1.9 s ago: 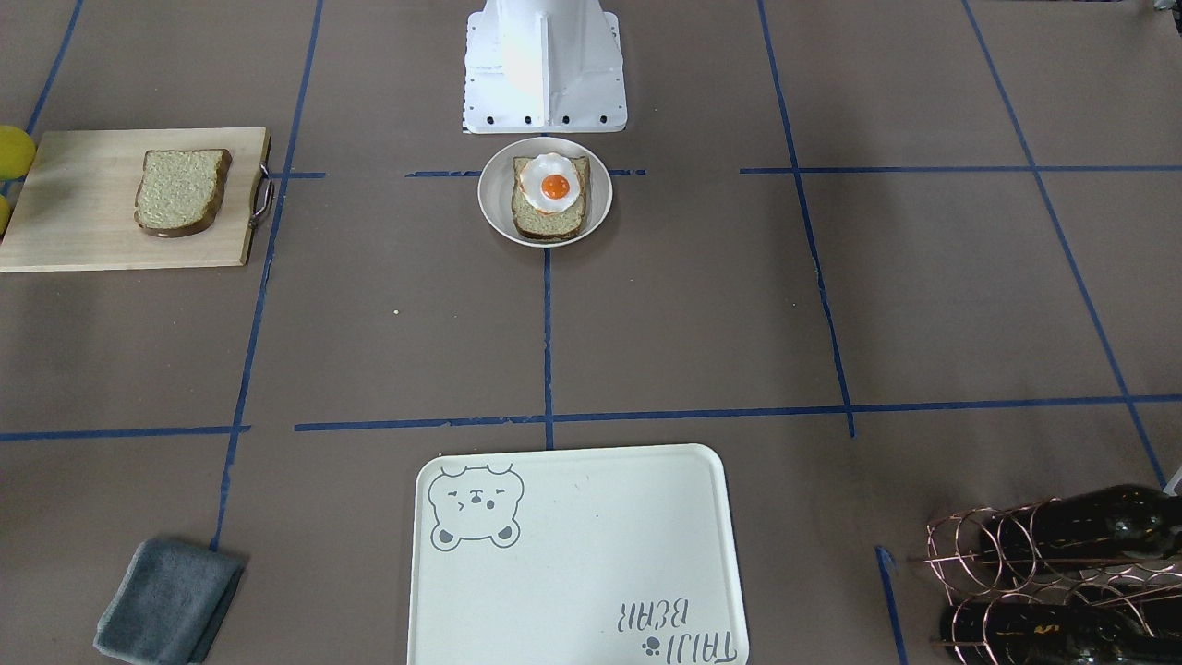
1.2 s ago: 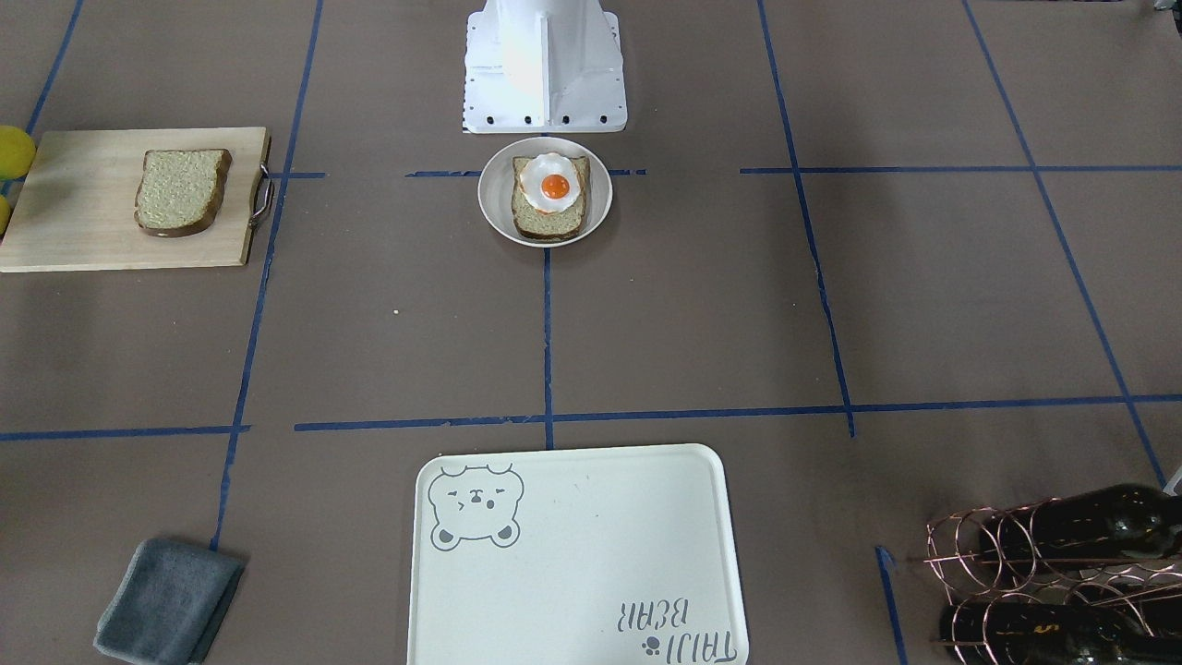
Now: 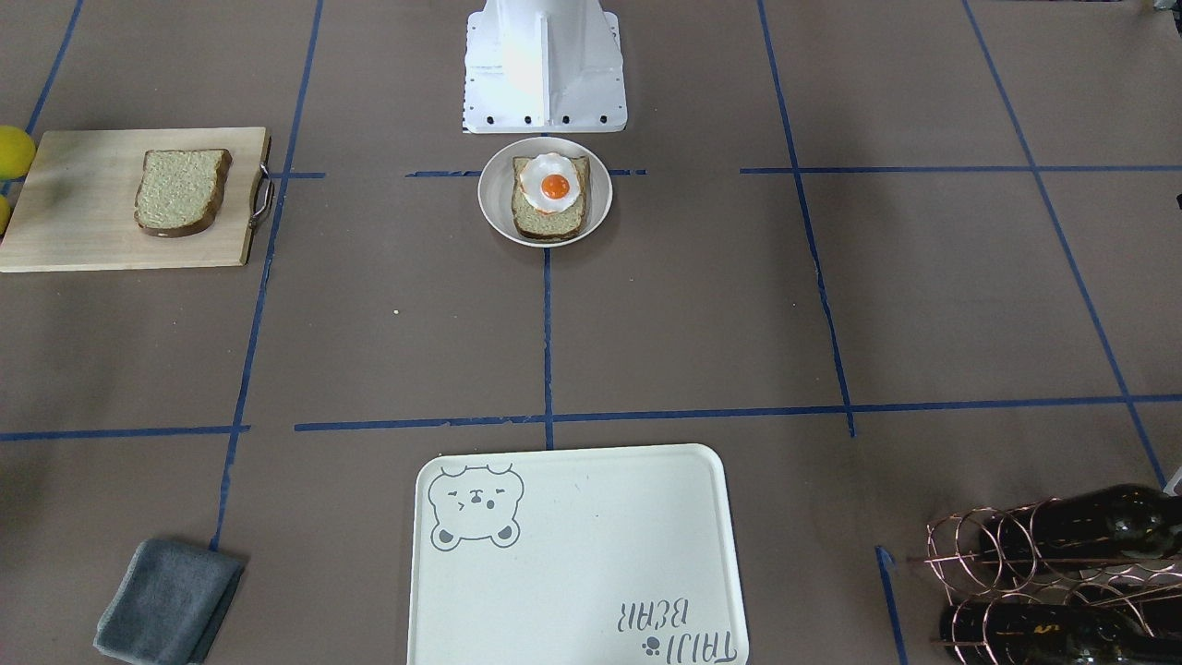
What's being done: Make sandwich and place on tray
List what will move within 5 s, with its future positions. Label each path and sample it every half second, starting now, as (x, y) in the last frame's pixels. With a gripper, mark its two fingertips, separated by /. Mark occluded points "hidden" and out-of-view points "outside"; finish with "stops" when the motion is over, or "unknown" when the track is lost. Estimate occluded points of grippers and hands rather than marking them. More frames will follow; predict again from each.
plain bread slice: (183, 190) (183, 190) (183, 190) (183, 190) (183, 190) (183, 190) (182, 189) (184, 188) (226, 184) (268, 181) (337, 177)
robot's right gripper: outside (88, 209)/(27, 215) (154, 203)/(96, 207) (170, 201)/(121, 203) (159, 193)/(129, 194) (159, 192)/(131, 194) (159, 192)/(136, 193) (155, 189)/(150, 190) (162, 183)/(157, 183) (201, 173)/(198, 174) (347, 174)/(345, 175)

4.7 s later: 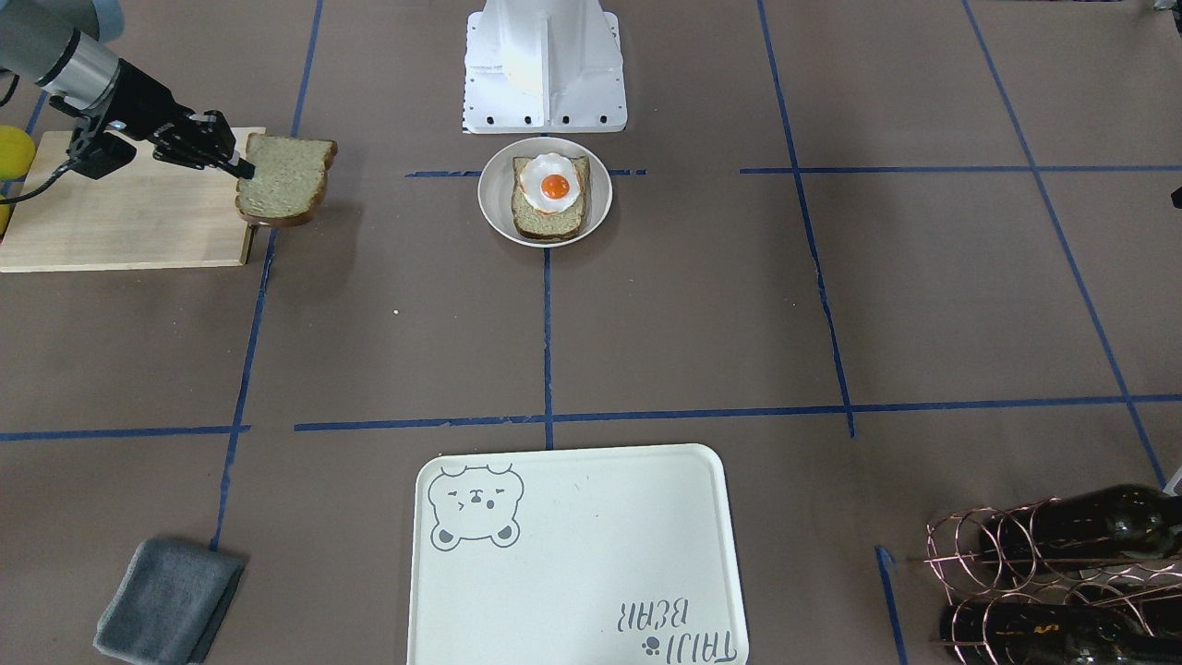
plain bread slice: (286, 179) (375, 175) (463, 171) (552, 166) (552, 174) stops
robot's left gripper: outside outside/(1178, 196) outside/(1172, 194) outside/(1172, 194) outside/(1172, 194) outside/(1172, 194) outside/(1126, 197) (989, 233)/(943, 207) (757, 221)/(718, 204) (655, 196)/(631, 189) (630, 187)/(607, 182)
robot's right gripper: (249, 176)/(247, 177) (422, 167)/(420, 168) (516, 155)/(514, 156) (528, 163)/(526, 164) (524, 173)/(522, 174) (520, 176)/(518, 177) (530, 174)/(496, 184) (449, 190)/(401, 197) (342, 214)/(295, 214) stops

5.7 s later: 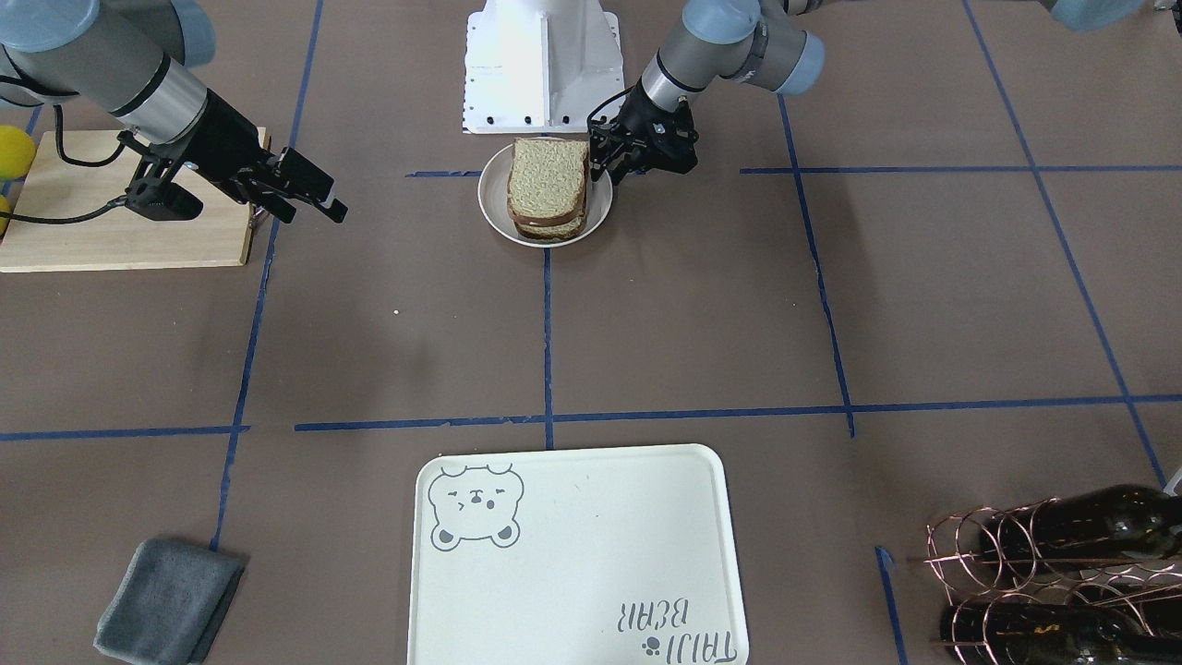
plain bread slice: (549, 181) (549, 181) (549, 181) (538, 191) (516, 210) (495, 229) (515, 379) (548, 491) (565, 523) (569, 528) (572, 533)
round white plate: (545, 192) (545, 192) (545, 192) (535, 202) (516, 221) (496, 241) (518, 390) (552, 501) (569, 533) (573, 537) (576, 542)
bread slice with egg topping: (550, 198) (550, 198) (550, 198) (541, 207) (521, 226) (502, 244) (522, 391) (555, 499) hidden hidden hidden
robot's left gripper: (614, 183)/(595, 179) (608, 185)/(595, 182) (606, 186)/(595, 184) (600, 183)/(597, 182) (580, 173)/(577, 173) (555, 215)/(552, 215) (552, 349)/(549, 350) (606, 453)/(604, 455) (616, 477)/(614, 479) (619, 481)/(617, 484) (631, 475)/(614, 497)
robot's right gripper: (344, 218)/(296, 219) (345, 217)/(297, 218) (345, 216)/(298, 218) (345, 214)/(298, 216) (344, 210)/(297, 212) (328, 203)/(282, 205) (296, 206)/(251, 205) (264, 213)/(221, 212) (254, 209)/(212, 208) stops

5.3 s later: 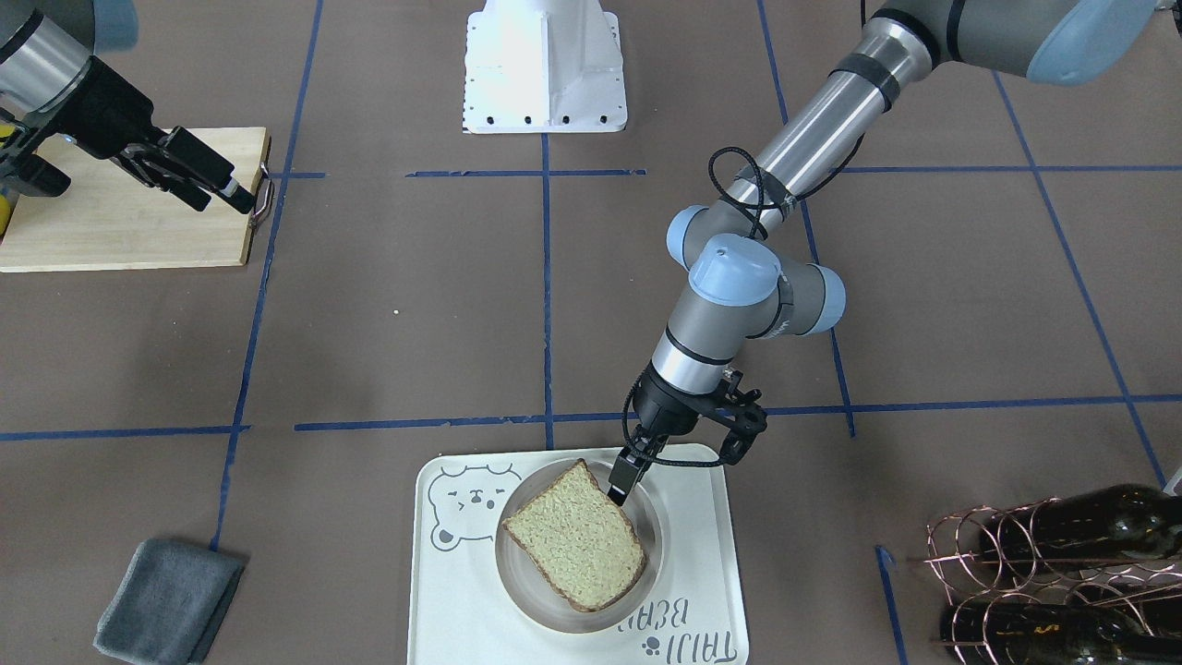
robot's left gripper: (640, 486)/(625, 506) (690, 480)/(672, 496) (825, 418)/(799, 422) (1094, 378)/(1037, 367) outside outside outside outside stops
robot's right gripper: (252, 209)/(210, 207) (244, 211)/(202, 209) (168, 219)/(122, 220) (6, 232)/outside outside outside outside outside outside outside outside

